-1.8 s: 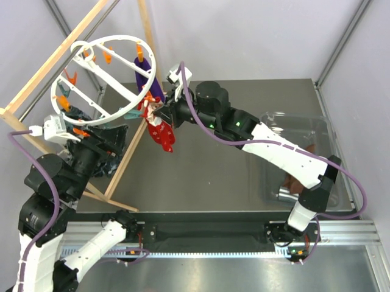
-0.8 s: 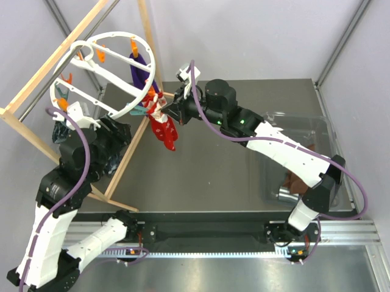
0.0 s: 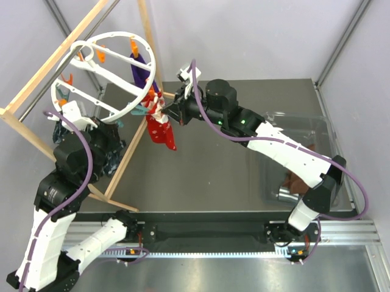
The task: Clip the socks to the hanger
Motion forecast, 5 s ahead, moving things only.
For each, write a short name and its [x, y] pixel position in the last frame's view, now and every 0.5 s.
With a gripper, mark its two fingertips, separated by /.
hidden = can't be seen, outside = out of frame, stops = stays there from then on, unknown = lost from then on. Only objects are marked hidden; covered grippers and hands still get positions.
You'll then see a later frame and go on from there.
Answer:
white round clip hanger: [103, 78] [110, 76] [120, 75] [124, 77] [124, 78] [123, 78] [124, 75] stops
wooden drying rack: [87, 97] [90, 96] [98, 93] stops
red Santa sock with snowflakes: [160, 120] [163, 108] [171, 105] [173, 108] [178, 113] [175, 113] [176, 114] [176, 114] [175, 116] [175, 119] [173, 119]
red sock with white band: [155, 123] [148, 127] [167, 127] [164, 125] [154, 129] [158, 130] [156, 132] [156, 131] [154, 133] [151, 136] [152, 138]
purple sock: [145, 80] [141, 79] [150, 78] [153, 80] [154, 82] [155, 83] [159, 81] [162, 80] [163, 82] [164, 83] [167, 84]
dark patterned socks: [89, 144] [94, 145] [100, 145] stops
robot's left gripper: [114, 124]/[116, 123] [127, 120]/[129, 120] [139, 121]/[141, 121] [139, 121]/[141, 121] [137, 121]/[139, 121] [132, 122]/[138, 121] [126, 121]/[139, 118] [121, 119]/[133, 112] [124, 118]/[136, 112] [126, 115]/[131, 113] [127, 117]/[131, 114]
robot's right gripper: [162, 110]/[162, 110] [163, 119]/[169, 113] [157, 134]/[160, 122] [145, 135]/[149, 126] [142, 127]/[143, 123] [139, 128]/[140, 126] [137, 126]/[138, 125] [137, 124]/[138, 123] [135, 127]/[136, 126] [134, 132]/[139, 124] [203, 127]/[213, 120]

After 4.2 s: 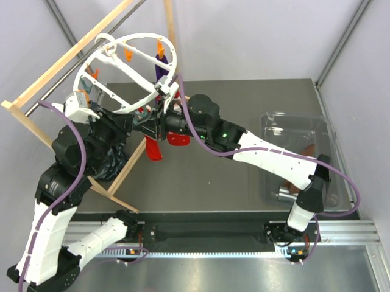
brown sock with striped cuff: [304, 179] [304, 179] [304, 179] [304, 179] [304, 180] [300, 176] [299, 174] [299, 175] [297, 168] [295, 151] [297, 150]
brown sock with striped cuff: [293, 181] [293, 181] [293, 181] [293, 181] [293, 181] [290, 179] [289, 178] [289, 178] [288, 168] [285, 147] [289, 150]
robot's right gripper: [134, 128]/[135, 126] [153, 134]/[162, 123] [259, 119]/[271, 120] [306, 147]/[315, 155] [299, 154]/[305, 160] [287, 152]/[287, 152] [287, 131]/[297, 137] [285, 149]/[298, 159] [286, 152]/[290, 155] [292, 122]/[292, 122] [305, 134]/[306, 134]

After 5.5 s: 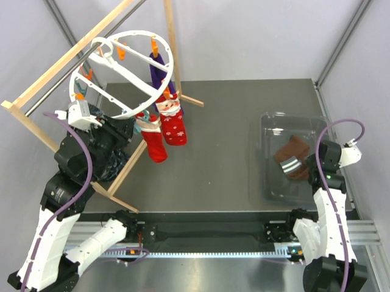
brown sock with striped cuff: [295, 160] [295, 160] [295, 160] [294, 160] [293, 158] [293, 158] [293, 158] [294, 155] [281, 143] [198, 154] [176, 162]
brown sock with striped cuff: [291, 152] [291, 152] [291, 152] [291, 152] [291, 152] [292, 152] [292, 153] [292, 152] [295, 149] [294, 145] [291, 145]
robot's right gripper: [313, 157]/[317, 163] [297, 147]/[305, 154] [283, 165]/[289, 169] [284, 167]/[289, 171] [285, 165]/[285, 165] [280, 161]/[291, 167] [284, 161]/[292, 165] [289, 161]/[289, 161] [278, 128]/[278, 128] [201, 147]/[201, 147] [167, 159]/[167, 159]

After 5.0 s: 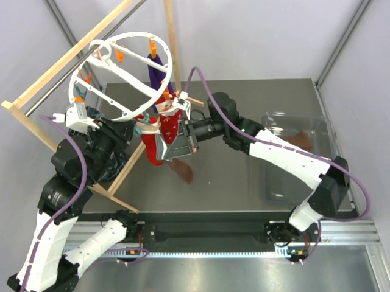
red Santa sock with snowflakes: [170, 119] [170, 119] [174, 117] [173, 113] [176, 112] [175, 114] [174, 115] [176, 108] [169, 108] [170, 114] [172, 115]
red sock with white band: [151, 140] [151, 137] [154, 137] [153, 139] [152, 138] [152, 138] [152, 138] [157, 132] [163, 128] [162, 129] [156, 129]
purple sock: [161, 84] [160, 84] [159, 85] [159, 84] [158, 83] [156, 82] [153, 83] [150, 82] stops
brown sock with striped cuff: [174, 162] [156, 168] [157, 162] [148, 165] [151, 163] [149, 160] [149, 159] [154, 153] [158, 147] [154, 145] [146, 144]
robot's left gripper: [131, 121]/[135, 119] [131, 121]/[136, 119] [132, 121]/[136, 119] [131, 121]/[136, 119] [131, 121]/[136, 119] [130, 121]/[134, 119] [127, 126]/[138, 121] [107, 136]/[116, 132] [115, 130]/[129, 122] [115, 125]/[119, 122] [118, 124]/[121, 123]
robot's right gripper: [165, 158]/[165, 158] [154, 157]/[154, 157] [150, 155]/[150, 155] [148, 155]/[148, 155] [146, 152]/[146, 152] [142, 150]/[142, 150] [142, 149]/[142, 149] [149, 137]/[149, 137] [150, 133]/[150, 133] [153, 131]/[153, 131] [157, 133]/[163, 130]

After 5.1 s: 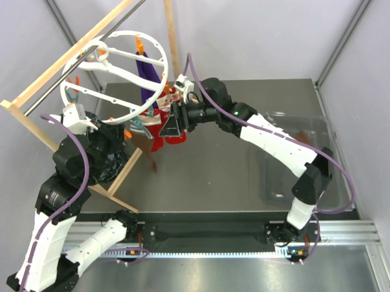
red Santa sock with snowflakes: [172, 116] [170, 113] [171, 113] [172, 107] [172, 111] [171, 105] [172, 106] stops
red sock with white band: [155, 128] [158, 131] [159, 131] [163, 130] [162, 131] [164, 129] stops
brown sock with striped cuff: [291, 145] [291, 145] [291, 145] [291, 145] [291, 145] [283, 143] [266, 137] [192, 160] [165, 156] [160, 149] [156, 148]
robot's left gripper: [120, 124]/[123, 123] [118, 125]/[120, 124] [126, 127]/[129, 125] [127, 125]/[129, 124] [128, 125]/[130, 124] stops
robot's right gripper: [161, 134]/[169, 129] [240, 116]/[256, 115] [293, 158]/[300, 163] [291, 157]/[298, 162] [290, 156]/[296, 160] [291, 155]/[291, 155] [270, 128]/[270, 128] [197, 154]/[197, 154] [166, 149]/[166, 149] [155, 139]/[155, 139] [149, 136]/[149, 136]

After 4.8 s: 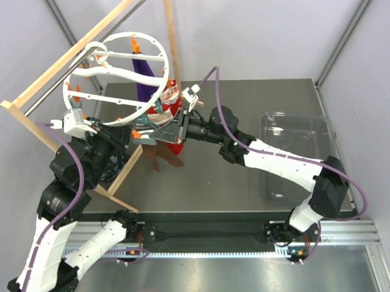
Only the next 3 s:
red Santa sock with snowflakes: [172, 111] [171, 105] [168, 108] [168, 113] [168, 119] [167, 120] [170, 116]
red sock with white band: [166, 130] [162, 127] [162, 129] [157, 134] [152, 139] stops
purple sock: [146, 81] [145, 80] [146, 82] [151, 84] [155, 85] [157, 85] [150, 84]
dark patterned socks: [98, 148] [99, 148] [97, 148] [94, 146] [91, 144] [89, 144] [92, 148]
brown sock with striped cuff: [149, 144] [145, 144] [146, 144] [141, 146] [136, 148] [133, 150] [137, 151]
brown sock with striped cuff: [157, 148] [155, 148] [155, 149] [142, 152] [130, 155] [122, 157] [125, 155]
robot's left gripper: [130, 125]/[132, 123] [128, 126]/[134, 123] [121, 132]/[134, 126] [116, 142]/[128, 141] [155, 139]/[165, 143] [182, 138]/[193, 142] [191, 168]/[208, 177]
robot's right gripper: [151, 136]/[151, 136] [147, 136]/[147, 136] [144, 136]/[145, 136] [153, 147]/[159, 144] [192, 154]/[208, 145] [217, 166]/[237, 160] [226, 171]/[245, 168]

